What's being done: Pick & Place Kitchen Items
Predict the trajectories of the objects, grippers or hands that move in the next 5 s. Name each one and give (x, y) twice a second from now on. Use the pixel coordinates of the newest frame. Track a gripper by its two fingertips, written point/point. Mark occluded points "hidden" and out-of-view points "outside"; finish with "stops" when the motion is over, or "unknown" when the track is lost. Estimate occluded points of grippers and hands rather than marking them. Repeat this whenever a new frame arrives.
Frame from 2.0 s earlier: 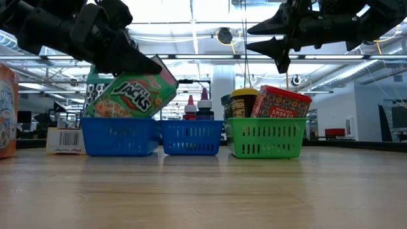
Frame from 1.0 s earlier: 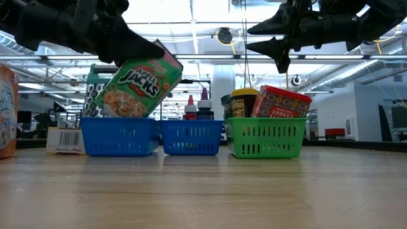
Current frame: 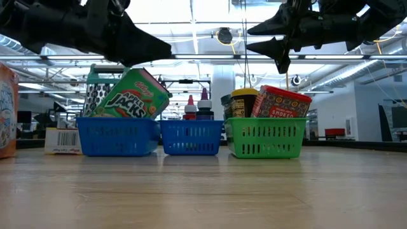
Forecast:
green Apple Jacks cereal box: (128, 106) (124, 106) (120, 105) (117, 104) (117, 104) (117, 104) (117, 104) (118, 104) (121, 104) (123, 103) (124, 103)
yellow Corn Pops cereal box: (69, 141) (65, 141) (61, 141) (58, 141) (58, 141) (58, 141) (58, 141) (60, 141) (65, 141) (69, 141) (81, 128)
blue plastic basket: (118, 136) (115, 136) (112, 136) (109, 136) (109, 136) (109, 136) (109, 136) (111, 136) (114, 136) (116, 136) (118, 136)
robot's left gripper: (173, 53)/(172, 48) (156, 62)/(156, 56) (139, 70)/(138, 66) (118, 66)/(116, 61) (103, 79)/(101, 76) (75, 104)/(77, 101) (56, 121)/(63, 118) (61, 125)/(70, 120) (59, 131)/(73, 126) (68, 142)/(79, 139) (79, 140)/(79, 140)

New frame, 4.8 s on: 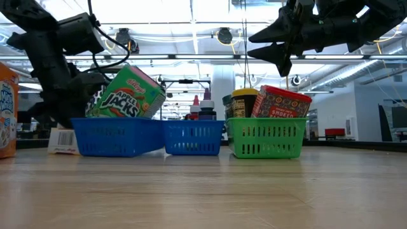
yellow Corn Pops cereal box: (72, 141) (95, 107) (118, 73) (143, 44) (176, 38) (180, 39) (184, 41) (184, 39) (184, 37) (184, 36) (181, 39)
robot's left gripper: (78, 140)/(79, 140) (80, 128)/(80, 128) (92, 82)/(92, 82) (137, 35)/(137, 35) (167, 33)/(167, 33) (180, 35)/(180, 35) (177, 35)/(177, 35) (176, 33)/(176, 33) (177, 30)/(177, 30) (177, 30)/(177, 30) (173, 27)/(174, 27)
robot's right gripper: (249, 40)/(248, 53) (249, 40)/(248, 53) (249, 39)/(248, 52) (240, 20)/(239, 34) (220, 13)/(219, 28) (205, 20)/(206, 35) (202, 18)/(203, 39) (202, 24)/(204, 46) (200, 19)/(204, 40) (196, 17)/(200, 34) (197, 24)/(199, 30)

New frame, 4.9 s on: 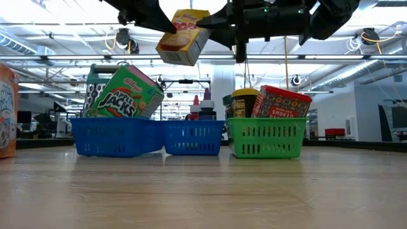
yellow Corn Pops cereal box: (184, 38) (171, 46) (157, 55) (148, 67) (140, 81) (134, 90) (132, 93) (129, 98) (127, 105) hidden hidden
robot's left gripper: (175, 30)/(176, 30) (158, 0)/outside outside outside outside outside outside outside outside (115, 3)/outside (24, 3)/outside
robot's right gripper: (197, 24)/(199, 30) (197, 24)/(198, 29) (175, 36)/(177, 41) (155, 57)/(157, 60) (149, 75)/(151, 78) (148, 78)/(150, 81) (146, 75)/(150, 81) (143, 64)/(149, 73) (143, 53)/(149, 64) (151, 8)/(155, 22) (154, 12)/(157, 26)

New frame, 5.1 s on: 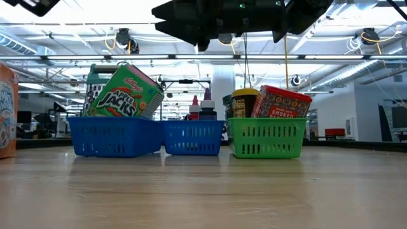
orange Mini-Wheats cereal box: (3, 111) (3, 111) (3, 111) (3, 111) (3, 111) (23, 87) (49, 58) (75, 38) (105, 51) (131, 67) (138, 86)
robot's left gripper: (13, 0)/outside (25, 37)/outside (21, 54)/outside (17, 60)/outside (15, 80)/outside (7, 81)/outside (24, 56)/(14, 55) (73, 9)/(69, 9) (110, 19)/(108, 19) (129, 48)/(127, 49) (137, 67)/(134, 67)
robot's right gripper: (154, 12)/(157, 25) (155, 15)/(159, 28) (155, 16)/(159, 28) (155, 19)/(160, 31) (155, 19)/(160, 31) (155, 19)/(160, 31) (155, 19)/(160, 31) (155, 19)/(160, 31) (156, 22)/(162, 33) (171, 15)/(176, 26) (181, 22)/(185, 31)

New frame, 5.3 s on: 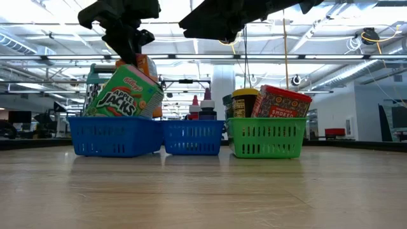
orange Mini-Wheats cereal box: (139, 87) (139, 88) (137, 104) (137, 112) stops
robot's left gripper: (138, 70)/(135, 69) (137, 70)/(135, 69) (139, 91)/(137, 90) (148, 98)/(141, 96) (149, 98)/(137, 95) (140, 65)/(126, 56) (121, 19)/(106, 3) (111, 31)/(100, 15) (107, 56)/(95, 42) (106, 84)/(100, 74) (107, 85)/(102, 77)
robot's right gripper: (182, 25)/(186, 34) (183, 28)/(187, 36) (184, 31)/(188, 38) (186, 35)/(189, 42) (186, 36)/(190, 43) (192, 35)/(195, 42) (247, 15)/(245, 26) (299, 20)/(294, 33) (315, 44)/(309, 56) (320, 70)/(312, 78) (320, 70)/(312, 78)

